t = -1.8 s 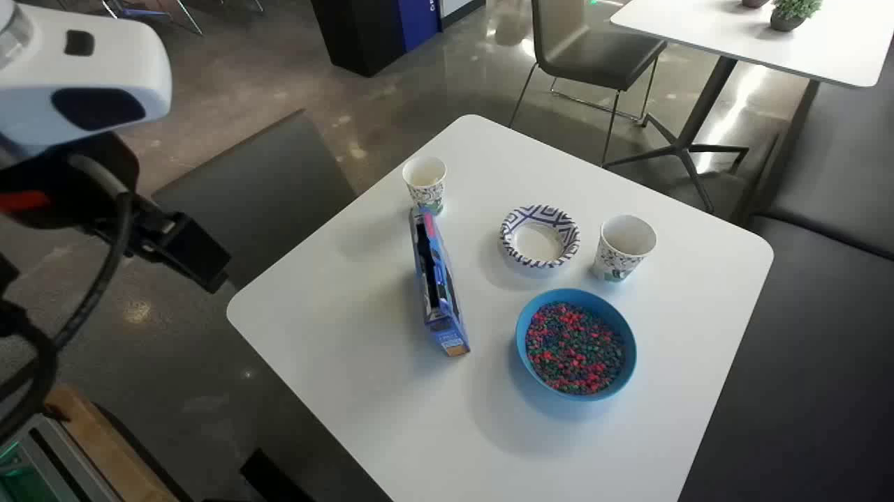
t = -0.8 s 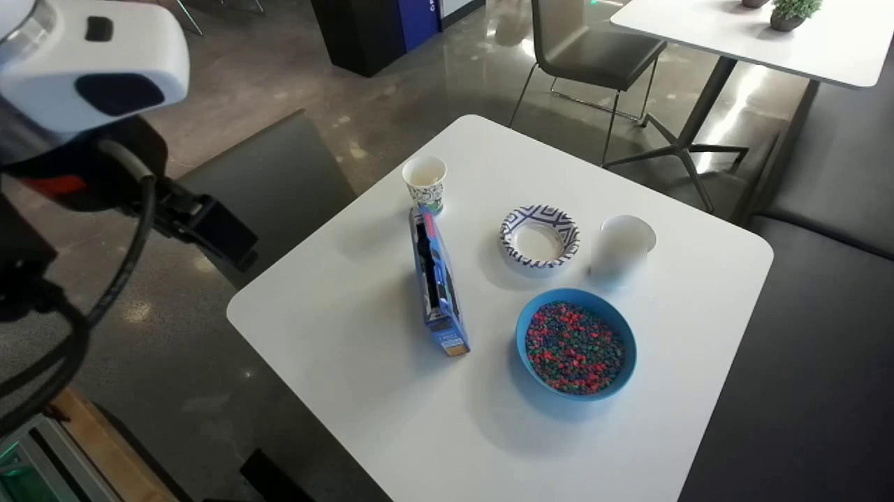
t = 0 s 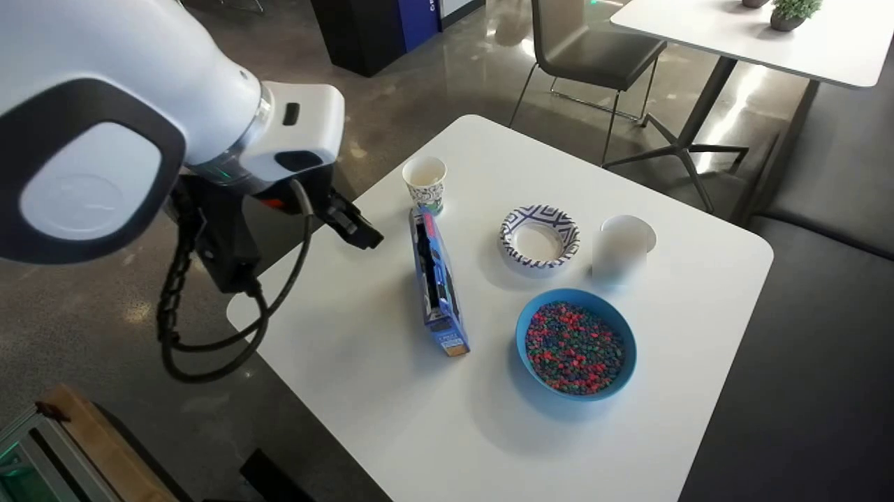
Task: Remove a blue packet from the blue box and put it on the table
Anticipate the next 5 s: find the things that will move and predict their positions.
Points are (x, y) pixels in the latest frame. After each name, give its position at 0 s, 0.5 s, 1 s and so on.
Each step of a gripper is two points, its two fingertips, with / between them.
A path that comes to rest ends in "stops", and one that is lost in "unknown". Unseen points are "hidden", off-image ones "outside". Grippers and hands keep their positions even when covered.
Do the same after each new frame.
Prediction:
gripper: (378, 242)/(360, 224) (421, 248)/(421, 248) (421, 251)/(420, 250) (412, 265)/(411, 264) (411, 260)/(411, 260) (427, 253)/(427, 253) (423, 259)/(422, 259) (419, 257)/(418, 257) (425, 256)/(424, 256) (431, 258)/(431, 258) (437, 260)/(436, 260)

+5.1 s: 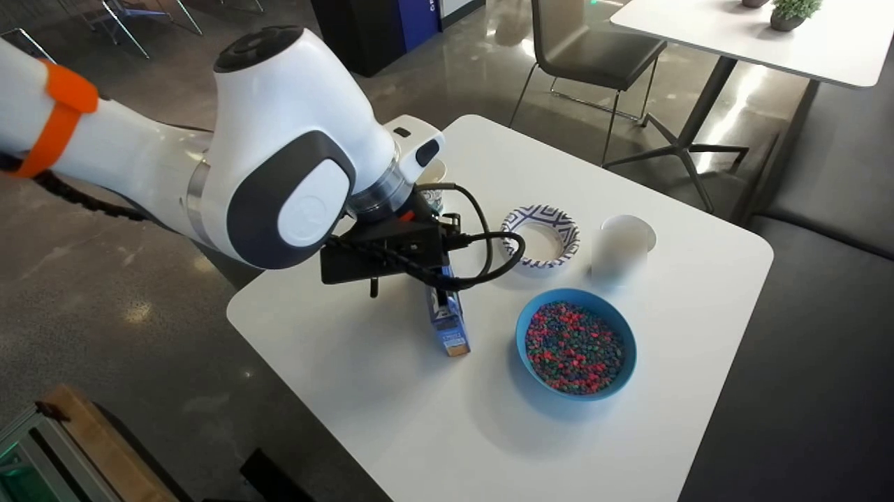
gripper: (439, 260)/(438, 261) (445, 271)/(441, 272) (459, 267)/(425, 274) (465, 276)/(411, 285) (462, 282)/(407, 286) (446, 286)/(414, 286) (436, 286)/(424, 285) (434, 286)/(426, 285) (433, 285)/(431, 284) (430, 281)/(428, 280) (432, 269)/(431, 268)

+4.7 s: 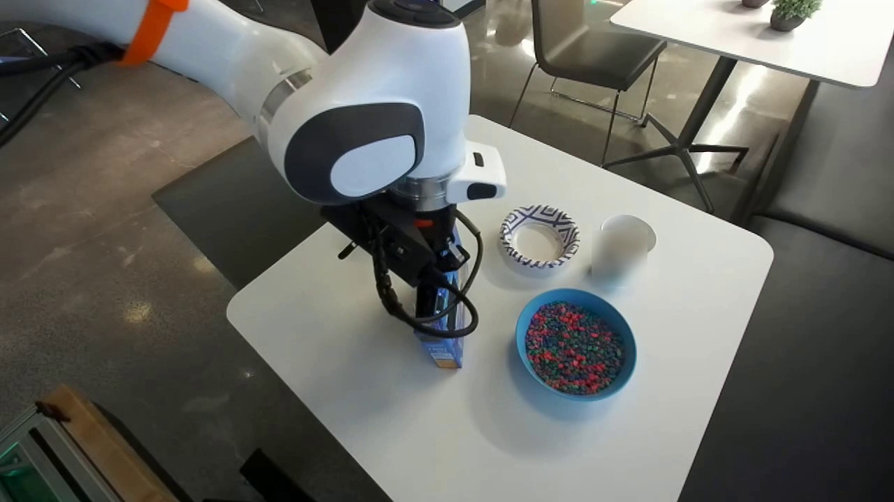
gripper: (431, 276)/(429, 274) (435, 268)/(434, 266) (450, 267)/(442, 256) (448, 262)/(448, 262) (457, 263)/(457, 263) (461, 270)/(461, 269) (447, 280)/(447, 280) (437, 270)/(436, 269) (450, 282)/(435, 274) (465, 273)/(420, 259) (458, 271)/(407, 256)

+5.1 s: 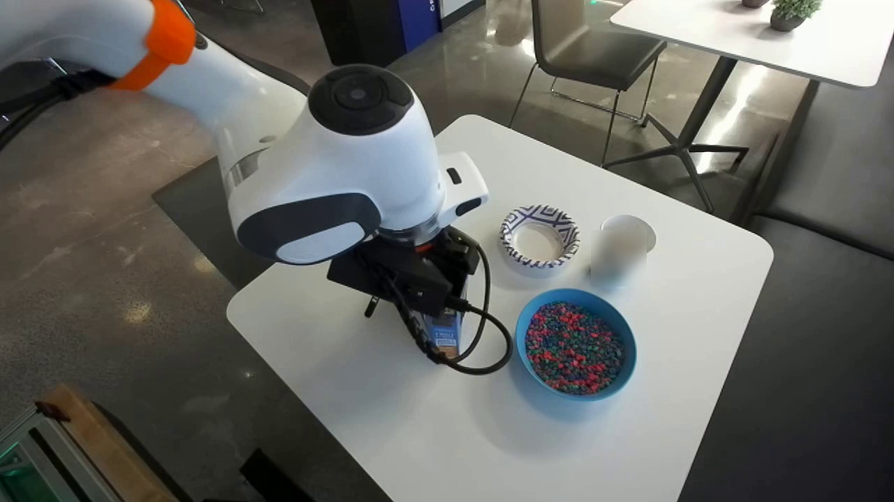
blue snack box: (443, 284) (438, 280) (434, 274) (432, 264) (430, 261) (429, 262) (427, 263) (427, 264) (424, 262) (415, 260) (411, 263)
gripper: (457, 271)/(407, 255) (451, 267)/(402, 247) (451, 266)/(402, 246) (444, 247)/(395, 232) (429, 241)/(402, 235) (423, 248)/(393, 244) (423, 247)/(393, 246) (402, 251)/(399, 251) (411, 248)/(410, 248) (403, 236)/(403, 236) (397, 193)/(397, 193)

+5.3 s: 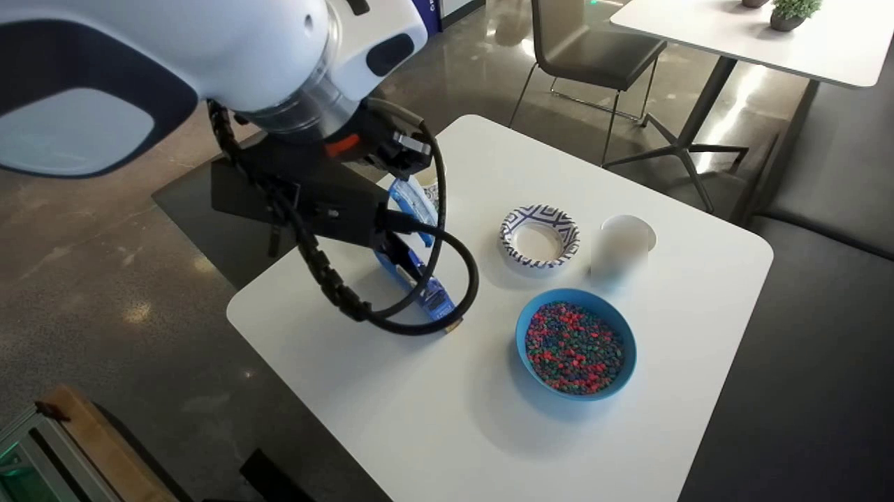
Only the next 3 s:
blue snack box: (408, 265) (397, 285) (386, 306) (377, 322) stops
blue packet: (413, 208) (447, 248) (481, 288) (503, 319) (481, 313) stops
gripper: (406, 175)/(405, 174) (442, 170)/(441, 169) (511, 274)/(511, 273) (501, 293)/(500, 293) (467, 281)/(467, 281) (461, 284)/(444, 275) (441, 270)/(401, 238)

